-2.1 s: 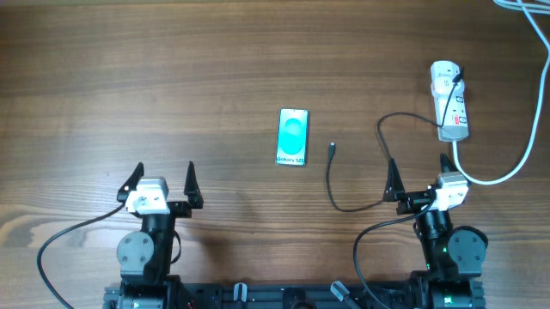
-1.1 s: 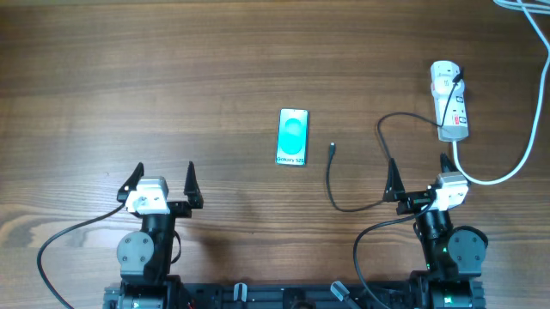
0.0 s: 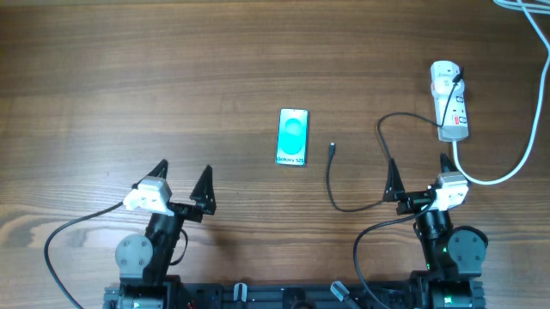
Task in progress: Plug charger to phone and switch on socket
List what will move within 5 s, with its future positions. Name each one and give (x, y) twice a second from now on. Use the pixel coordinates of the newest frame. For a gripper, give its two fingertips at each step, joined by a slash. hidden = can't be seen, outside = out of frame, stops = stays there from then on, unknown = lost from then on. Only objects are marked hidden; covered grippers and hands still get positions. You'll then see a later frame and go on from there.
robot's left gripper: (166, 161)/(208, 167) (122, 138)/(180, 158) (190, 108)/(238, 108) (260, 121)/(303, 120) (277, 124)/(316, 125) (278, 134)/(316, 138) (277, 136)/(315, 140) (271, 133)/(308, 136) (278, 137)/(313, 141) (281, 140)/(307, 143) (292, 140)/(322, 136)

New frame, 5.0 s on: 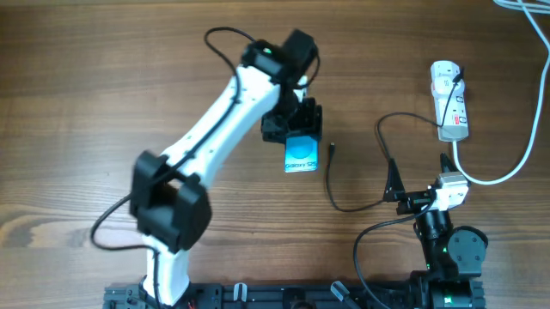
blue-screen phone: (300, 141) (281, 83) (275, 70) (272, 69) (271, 69) (271, 69) (271, 69) (271, 69) (271, 69) (269, 79) (265, 104)
robot's left gripper: (289, 142)/(319, 139) (283, 89)/(288, 58) (270, 83)/(271, 47) (270, 83)/(271, 47) (270, 84)/(271, 47) (270, 84)/(271, 47) (270, 84)/(271, 47) (270, 84)/(271, 47) (270, 84)/(271, 47) (264, 92)/(272, 59) (244, 115)/(272, 104)

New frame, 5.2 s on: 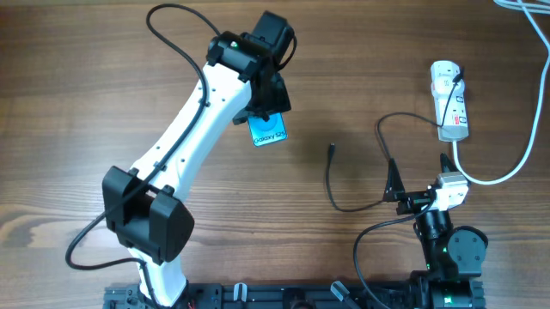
blue-screen phone: (264, 114) (283, 136) (301, 132) (302, 131) (309, 121) (314, 118) (315, 118) (315, 120) (317, 122) (318, 123) (323, 125)
robot's left gripper: (249, 115)/(277, 107) (270, 136)/(298, 127) (291, 136)/(317, 121) (293, 136)/(318, 118) (304, 132)/(324, 107) (307, 132)/(326, 105) (312, 135)/(331, 107) (308, 135)/(327, 107) (311, 137)/(330, 110) (311, 137)/(330, 110) (309, 144)/(336, 105)
robot's right gripper: (392, 160)/(440, 154) (402, 153)/(395, 166) (370, 155)/(370, 167) (350, 142)/(377, 155) (320, 145)/(350, 154) (321, 136)/(346, 142) (323, 123)/(343, 131) (323, 123)/(338, 129) (326, 123)/(336, 127) (329, 125)/(333, 127) (330, 128)/(331, 129)

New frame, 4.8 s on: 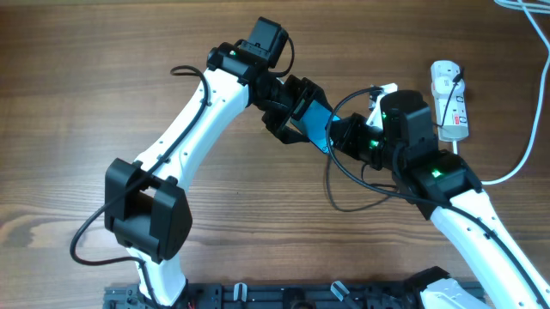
blue-screen phone: (318, 124) (327, 125) (325, 122) (324, 116) (324, 113) (321, 113) (265, 122) (236, 127) (233, 105) (223, 92) (223, 95)
robot's left gripper: (310, 139)/(331, 109) (311, 143)/(337, 105) (312, 127)/(326, 105) (315, 120)/(322, 108) (317, 116)/(321, 109) (320, 111)/(321, 111) (251, 121)/(252, 121) (219, 124)/(220, 124) (250, 76)/(250, 75) (219, 83)/(220, 83) (219, 85)/(220, 85)
robot's right gripper: (330, 127)/(331, 127) (339, 123)/(339, 124) (333, 125)/(333, 126) (332, 119)/(332, 121) (331, 117)/(331, 118) (329, 110)/(326, 131) (337, 104)/(359, 134) (334, 149)/(365, 165) (333, 150)/(371, 164) (338, 145)/(369, 152) (327, 147)/(343, 152)

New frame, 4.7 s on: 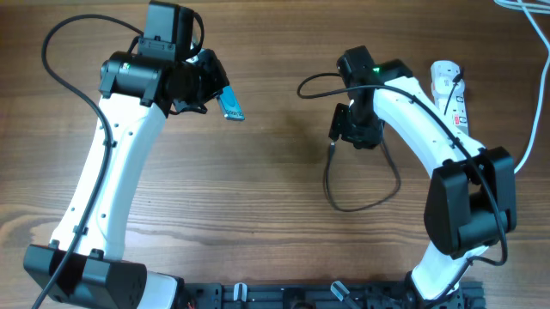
blue-screen phone: (223, 94) (223, 96) (223, 96) (223, 97) (223, 98) (245, 92) (271, 85) (292, 80) stops
black charger cable: (378, 161) (378, 161) (378, 161) (378, 161) (378, 161) (372, 159) (363, 156) (356, 154) stops
robot's left gripper: (219, 84)/(220, 84) (219, 86)/(220, 86) (219, 86)/(220, 86) (219, 87)/(220, 87) (219, 87)/(219, 87) (232, 75)/(233, 74) (272, 63)/(273, 63) (291, 79)/(292, 79) stops
robot's right gripper: (337, 139)/(357, 145) (330, 154)/(340, 157) (327, 156)/(337, 158) (330, 158)/(335, 159) (331, 157)/(334, 158) (319, 166)/(320, 166) (290, 172)/(291, 171) (293, 148)/(294, 148) (291, 147)/(292, 147) stops

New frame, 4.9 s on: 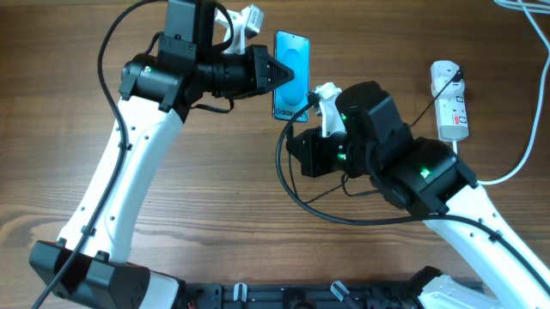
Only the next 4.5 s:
blue-screen phone: (291, 76) (292, 76) (292, 76) (291, 76) (293, 78) (297, 83) (301, 88) (294, 85) (284, 94) (278, 110)
black charger cable: (355, 153) (355, 153) (355, 153) (354, 152) (352, 151) (349, 151) (346, 150) (345, 147) (346, 147) (347, 151)
robot's left gripper: (290, 75)/(290, 75) (291, 76)/(292, 76) (291, 76)/(292, 76) (291, 75)/(292, 75) (287, 75)/(288, 75) (288, 84)/(288, 84) (295, 88)/(295, 88) (301, 89)/(301, 89) (279, 96)/(279, 96) (278, 106)/(278, 106)
robot's right gripper: (289, 144)/(290, 144) (290, 145)/(290, 145) (289, 145)/(289, 145) (289, 143)/(289, 143) (286, 138)/(287, 138) (292, 118)/(298, 117) (342, 123)/(383, 136) (350, 136)/(391, 150) (346, 138)/(386, 152) (343, 136)/(383, 150)

